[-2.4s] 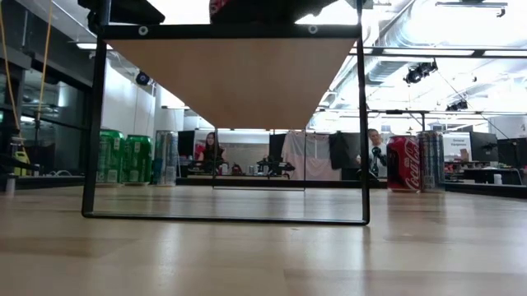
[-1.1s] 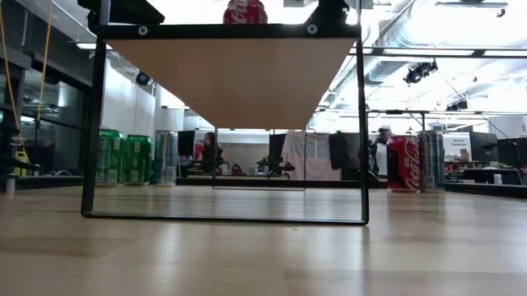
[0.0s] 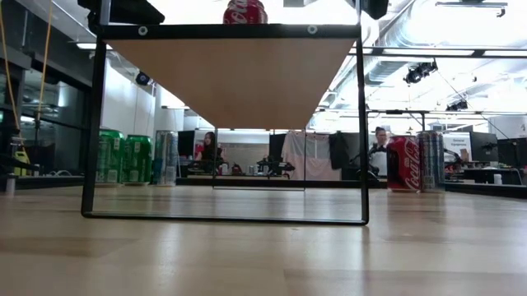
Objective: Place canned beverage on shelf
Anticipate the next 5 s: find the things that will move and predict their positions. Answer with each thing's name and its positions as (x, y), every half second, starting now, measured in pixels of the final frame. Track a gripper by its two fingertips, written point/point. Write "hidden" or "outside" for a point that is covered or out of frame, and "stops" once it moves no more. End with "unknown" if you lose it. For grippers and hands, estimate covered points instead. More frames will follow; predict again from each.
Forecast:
left gripper: (165, 17)/(160, 22) (165, 17)/(160, 22) (165, 17)/(160, 22) (165, 17)/(160, 22) (166, 15)/(160, 21) (167, 14)/(161, 21) (199, 26)/(193, 29) (212, 39)/(206, 42) (217, 52)/(210, 54) (216, 57)/(210, 59) (221, 55)/(215, 57)
right gripper: outside outside outside (247, 28)/(257, 32) (248, 34)/(258, 37) (249, 40)/(259, 43) (278, 45)/(287, 47) (273, 49)/(282, 51) (265, 57)/(274, 58) (263, 60)/(271, 62) (258, 63)/(266, 64)

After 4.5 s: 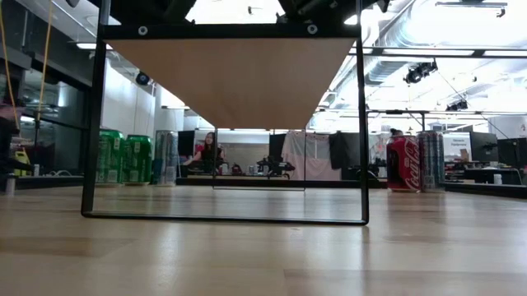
left gripper: (216, 58)/(209, 59) (221, 56)/(214, 57) (219, 58)/(213, 60) (214, 61)/(208, 63) (205, 60)/(198, 62) (196, 51)/(189, 53) (183, 35)/(176, 37) outside (161, 2)/(115, 9) (161, 2)/(116, 9) (138, 10)/(124, 11)
right gripper: (263, 60)/(272, 62) (258, 63)/(267, 64) (255, 65)/(263, 66) (253, 67)/(261, 68) (255, 66)/(264, 68) (260, 65)/(268, 66) (262, 63)/(270, 65) (256, 62)/(265, 64) (262, 53)/(271, 55) (283, 36)/(294, 39) outside

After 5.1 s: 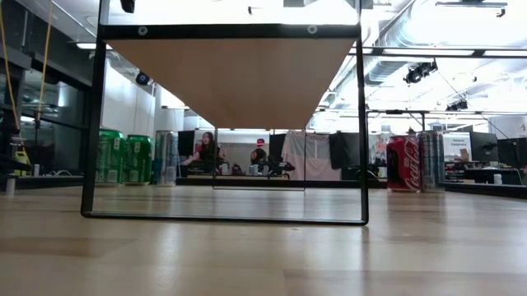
red Coca-Cola can: (404, 164) (404, 164) (404, 164) (404, 164) (404, 164) (404, 164) (404, 164) (404, 164) (404, 164) (403, 153) (359, 81)
right gripper: outside outside outside outside (357, 21)/(414, 24) (380, 69)/(413, 77) (380, 116)/(413, 121) (386, 142)/(412, 142) (393, 163)/(412, 157) (394, 147)/(412, 143) (353, 75)/(371, 71)

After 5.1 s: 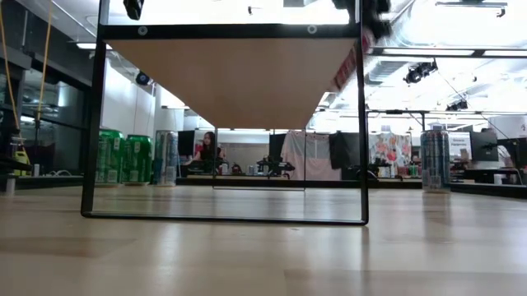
red Coca-Cola can: (348, 64) (300, 2) hidden hidden hidden (237, 2) hidden hidden hidden hidden (277, 13)
left gripper: (138, 20)/(133, 18) (141, 16)/(135, 16) outside outside outside (216, 16)/(212, 2) outside outside (207, 24)/(220, 6) (210, 26)/(222, 8) outside
right gripper: (343, 58)/(361, 54) outside outside outside outside (252, 12)/(244, 1) outside outside outside outside outside

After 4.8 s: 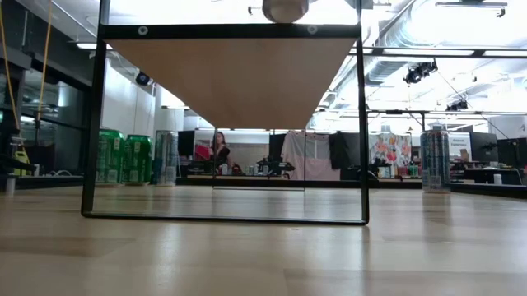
red Coca-Cola can: (286, 4) (263, 26) (264, 28) (265, 30) (260, 32) (260, 32) (260, 32) (260, 32) (260, 33) hidden hidden
right gripper: outside (241, 20)/(286, 25) (244, 21)/(287, 27) (246, 23)/(288, 28) (240, 25)/(281, 29) (240, 25)/(281, 29) (241, 25)/(281, 29) (242, 27)/(286, 31) (244, 29)/(302, 34) (257, 25)/(327, 29) (284, 8)/(342, 14)

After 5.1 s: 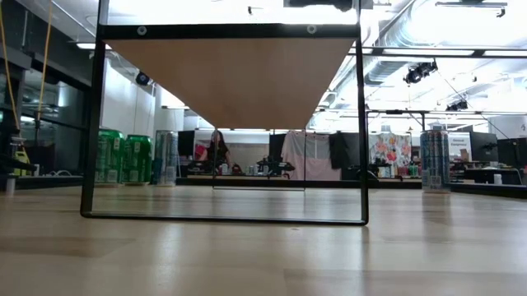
right gripper: (290, 4)/(345, 11) outside (275, 8)/(318, 12) (271, 13)/(314, 15) (268, 17)/(312, 17) (270, 19)/(313, 19) stops

